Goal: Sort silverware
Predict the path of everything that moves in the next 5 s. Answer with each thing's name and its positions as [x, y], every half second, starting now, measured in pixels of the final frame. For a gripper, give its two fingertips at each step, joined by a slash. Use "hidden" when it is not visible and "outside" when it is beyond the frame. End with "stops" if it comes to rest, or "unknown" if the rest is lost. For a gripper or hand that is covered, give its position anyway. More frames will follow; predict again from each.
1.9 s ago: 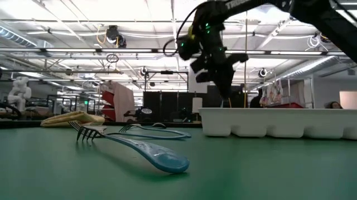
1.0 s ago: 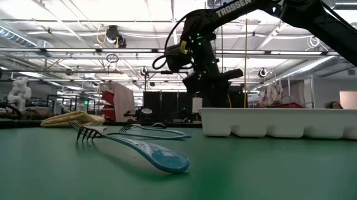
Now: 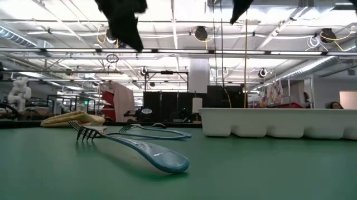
blue-handled fork: [156, 131] [156, 131] [156, 131] [156, 131] [156, 131] [152, 130] [157, 109] [166, 65] [181, 74] [198, 96] hidden
robot's left gripper: [141, 52]/[143, 50] [153, 89]/[149, 89] [145, 108]/[137, 110] [137, 117]/[129, 121] [133, 123]/[125, 127] [135, 132]/[129, 137] [129, 126]/[129, 126] [147, 69]/[147, 69] [193, 78]/[193, 78] [205, 106]/[205, 106] [205, 108]/[203, 109]
robot's right gripper: [229, 24]/[230, 25] [242, 10]/[242, 11] [241, 11]/[241, 12] [241, 11]/[241, 12] [241, 11]/[241, 12] [239, 9]/[240, 11] [239, 9]/[240, 11] [240, 10]/[240, 11] [243, 15]/[243, 15] [245, 17]/[246, 18] [243, 15]/[243, 16]

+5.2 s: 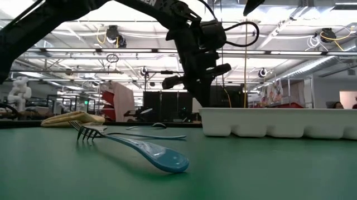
blue-handled fork: [137, 148] [137, 148] [137, 148] [137, 148] [137, 148] [137, 148] [137, 148] [137, 148] [139, 149] [163, 144] [208, 102]
robot's left gripper: [207, 107]/[204, 108] [210, 87]/[208, 88] [147, 73]/[147, 73] [112, 32]/[113, 31] [98, 9]/[98, 7] stops
robot's right gripper: [243, 15]/[243, 16] [243, 15]/[243, 16] [245, 10]/[246, 13] [205, 7]/[204, 15] outside/[143, 10] [110, 48]/[127, 72] [93, 112]/[124, 129] [90, 115]/[122, 129] [73, 130]/[110, 143] [117, 147]/[125, 149] [155, 125]/[155, 125]

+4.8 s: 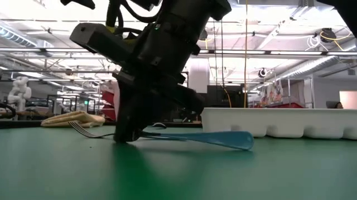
blue-handled fork: [189, 138] [237, 47] [219, 80] [240, 95] hidden hidden hidden hidden hidden hidden hidden
robot's left gripper: [96, 9]/[96, 8] [95, 9]/[96, 8] [95, 9]/[95, 8] [93, 11]/[93, 10] [93, 11]/[93, 10] [93, 11]/[93, 10] [93, 11]/[93, 10] [108, 59]/[109, 58] [145, 104]/[148, 105] [154, 121]/[158, 123] [150, 133]/[152, 134]
robot's right gripper: [126, 148]/[126, 148] [193, 69]/[193, 69] [196, 91]/[196, 91] [221, 114]/[221, 114] [217, 116]/[217, 116] [204, 119]/[209, 116] [185, 87]/[194, 84] [198, 34]/[205, 35] outside outside outside

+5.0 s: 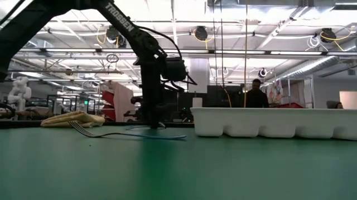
blue-handled spoon: [147, 127] [165, 92] [191, 67] [214, 54] [225, 86] [231, 101] hidden hidden hidden hidden hidden
robot's left gripper: [150, 133]/[152, 134] [171, 94]/[172, 94] [213, 21]/[213, 20] [219, 67]/[219, 67] [229, 87]/[229, 87] [234, 107]/[234, 107] [232, 110]/[240, 105] [217, 74]/[225, 64] [151, 20]/[156, 13] [134, 14]/[139, 8] [133, 18]/[138, 14]
robot's right gripper: outside outside outside outside outside outside outside [270, 11]/[272, 15] [227, 63]/[229, 66] [227, 110]/[228, 110] [231, 120]/[231, 120]

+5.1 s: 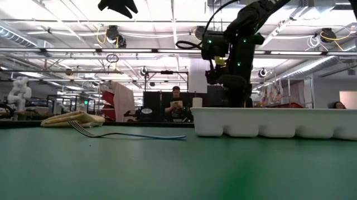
blue-handled fork: [127, 134] [127, 134] [127, 134] [127, 134] [127, 134] [128, 134] [135, 134] [146, 134] [163, 102] [182, 63] [190, 74]
robot's left gripper: [133, 18]/[138, 14] [130, 21]/[135, 17] [100, 69]/[102, 65] [73, 85]/[87, 76] [71, 104]/[90, 92] [67, 122]/[89, 109] [70, 143]/[89, 132] [93, 143]/[94, 143] [113, 92]/[113, 92] [155, 54]/[155, 54] [188, 58]/[188, 58]
robot's right gripper: [230, 120]/[230, 120] [217, 106]/[217, 106] [211, 17]/[211, 18] [226, 25]/[226, 29] [223, 27]/[224, 31] [223, 27]/[224, 31] [223, 27]/[224, 31] [223, 27]/[224, 30] [223, 27]/[224, 30] [231, 23]/[231, 24] [240, 17]/[240, 18]

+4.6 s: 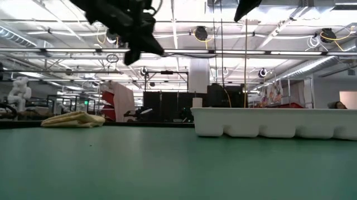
blue-handled fork: [186, 55] [191, 78] [194, 94] [195, 98] hidden hidden hidden hidden hidden hidden hidden
robot's left gripper: [162, 53]/[162, 53] [192, 60]/[192, 60] [190, 86]/[190, 86] [192, 85]/[192, 85] [198, 91]/[197, 90] [198, 94]/[196, 94] [187, 11]/[188, 7] outside [108, 1]/outside [94, 26]/[90, 16] [97, 48]/[92, 39]
robot's right gripper: [234, 20]/[234, 22] [241, 17]/[241, 19] [241, 18]/[242, 19] [241, 18]/[242, 19] [242, 18]/[242, 19] [244, 19]/[244, 21] outside outside outside outside [307, 5]/[295, 14]

